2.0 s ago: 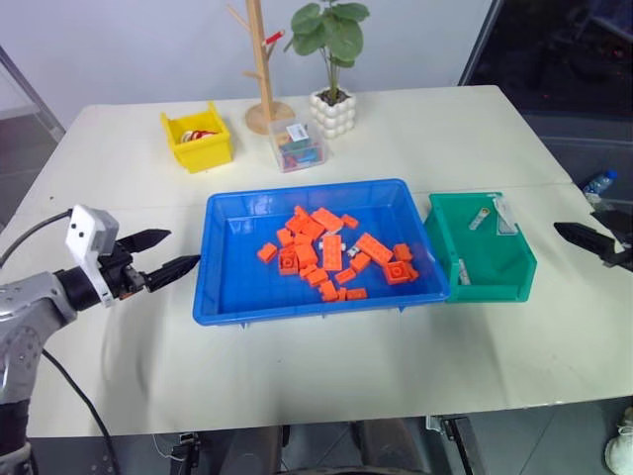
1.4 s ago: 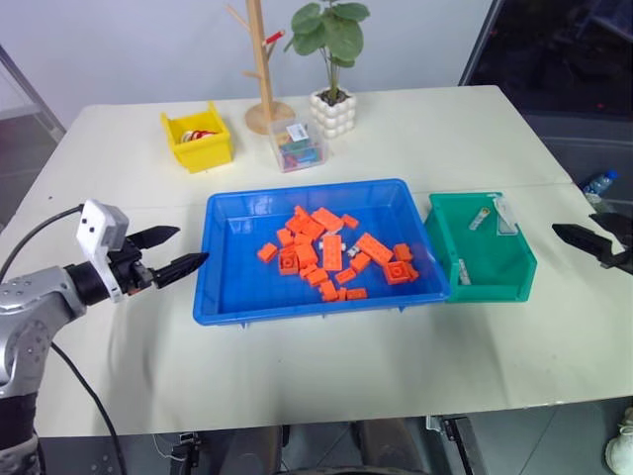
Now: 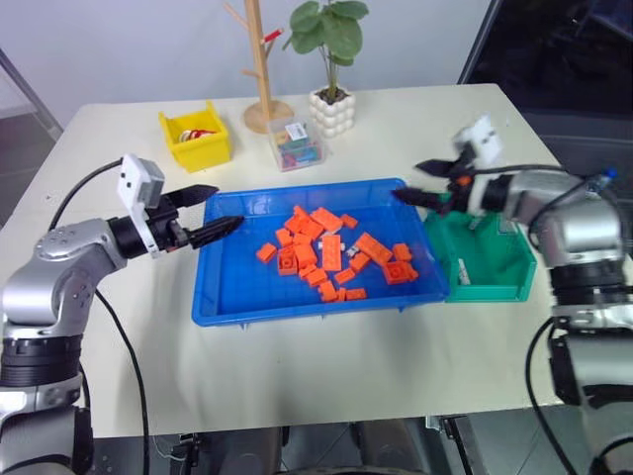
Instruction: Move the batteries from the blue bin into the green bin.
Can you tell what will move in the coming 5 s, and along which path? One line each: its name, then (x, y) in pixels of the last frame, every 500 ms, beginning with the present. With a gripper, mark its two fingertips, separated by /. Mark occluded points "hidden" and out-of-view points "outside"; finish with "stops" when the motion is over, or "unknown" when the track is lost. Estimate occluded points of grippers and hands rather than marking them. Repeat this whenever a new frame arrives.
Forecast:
white battery: (332, 246) (332, 246) (332, 246) (332, 246) (332, 246) (332, 246) (332, 247) (332, 247) (331, 247) (331, 244) (364, 226)
long orange brick: (332, 252) (332, 252) (332, 252) (332, 253) (331, 259) (331, 265) stops
left gripper: (219, 189)/(244, 219) (228, 213)/(252, 242) (237, 222)/(260, 252) (237, 218)/(261, 249) (235, 216)/(261, 246) (234, 214)/(260, 244) (234, 212)/(259, 242) (235, 211)/(261, 242) (236, 209)/(262, 241) (240, 223)/(261, 258) (250, 223)/(269, 259)
right gripper: (414, 166)/(391, 193) (345, 213)/(331, 241) (331, 231)/(320, 259) (332, 231)/(323, 255) (328, 233)/(322, 246) (326, 240)/(323, 250) (327, 239)/(324, 245) (332, 236)/(330, 250) (338, 234)/(335, 255) (332, 236)/(333, 250) (368, 220)/(366, 231)

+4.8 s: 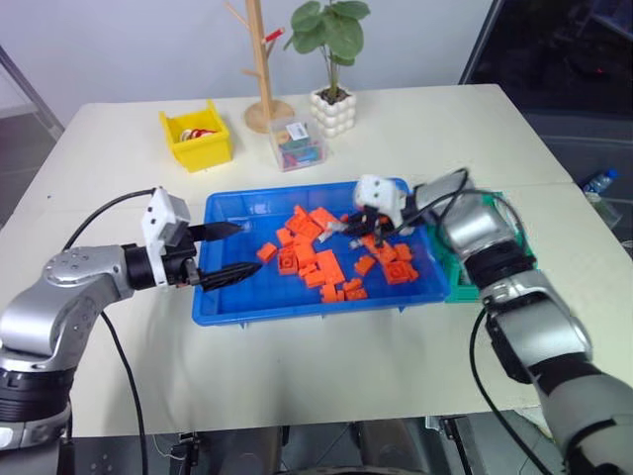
white battery: (339, 227) (402, 224) (465, 221) (471, 233) hidden hidden hidden hidden hidden hidden hidden
long orange brick: (323, 220) (323, 220) (323, 220) (323, 220) (323, 220) (323, 220) (323, 220) (319, 218) (293, 198) (291, 257) (274, 300)
left gripper: (243, 229)/(263, 265) (260, 214)/(277, 249) (277, 200)/(292, 234) (271, 201)/(287, 234) (248, 208)/(267, 241) (238, 213)/(259, 247) (238, 213)/(261, 248) (239, 211)/(262, 246) (240, 212)/(263, 246) (235, 215)/(257, 251) (236, 215)/(258, 251)
right gripper: (340, 222)/(341, 232) (409, 218)/(404, 230) (478, 214)/(467, 229) (470, 165)/(445, 200) (377, 177)/(354, 209) (339, 199)/(317, 225) (335, 210)/(317, 230) (330, 212)/(317, 228) (306, 195)/(296, 209) (310, 240)/(297, 264) (332, 209)/(314, 239)

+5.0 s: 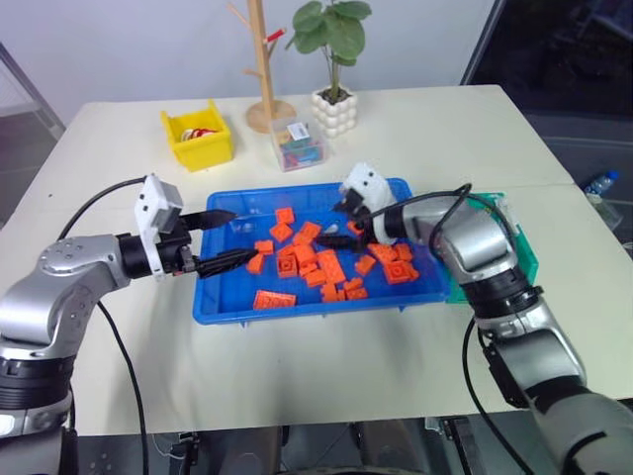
white battery: (325, 234) (325, 234) (325, 234) (323, 234) (322, 225) (376, 189) (458, 173) (466, 218) (474, 254) hidden hidden
left gripper: (236, 215)/(258, 251) (237, 215)/(259, 251) (237, 215)/(260, 251) (238, 215)/(261, 251) (241, 212)/(263, 248) (256, 199)/(276, 235) (290, 184)/(306, 220) (297, 186)/(312, 221) (299, 193)/(313, 229) (285, 215)/(297, 256) (282, 209)/(298, 250)
right gripper: (332, 209)/(314, 239) (332, 214)/(315, 244) (332, 219)/(316, 248) (329, 225)/(318, 248) (330, 220)/(326, 231) (386, 187)/(380, 198) (472, 168)/(460, 180) (495, 186)/(469, 205) (487, 198)/(452, 224) (391, 216)/(363, 242) (391, 229)/(364, 254)

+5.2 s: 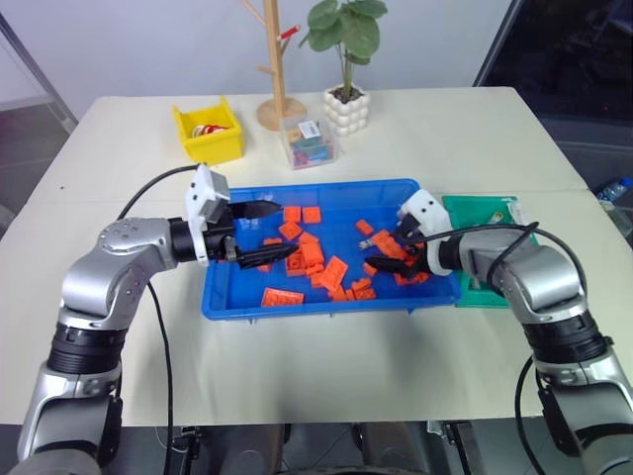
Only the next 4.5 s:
white battery: (370, 242) (371, 244) (369, 245) (369, 245) (369, 245) (362, 244) (362, 244) (360, 233) (406, 231) (468, 273)
long orange brick: (282, 298) (290, 297) (295, 296) (295, 296) (297, 296) (289, 298) stops
long orange brick: (390, 247) (392, 248) (392, 234) (329, 225) (318, 266) (298, 289) stops
long orange brick: (333, 273) (340, 272) (344, 270) (344, 270) (347, 270) (340, 269) stops
blue bin: (326, 250) (335, 250) (339, 248) (339, 248) (341, 248) (332, 248) stops
left gripper: (281, 207)/(299, 247) (281, 205)/(300, 245) (280, 205)/(300, 243) (275, 206)/(293, 245) (274, 207)/(293, 246) (279, 206)/(294, 248) (276, 207)/(292, 248) (272, 201)/(289, 241) (287, 188)/(304, 227) (304, 186)/(318, 223)
right gripper: (391, 235)/(365, 259) (389, 236)/(370, 254) (391, 218)/(375, 234) (329, 209)/(313, 227) (331, 209)/(313, 238) (381, 215)/(364, 246) (367, 232)/(357, 251) (364, 228)/(358, 239) (415, 210)/(404, 223) (483, 224)/(464, 242)

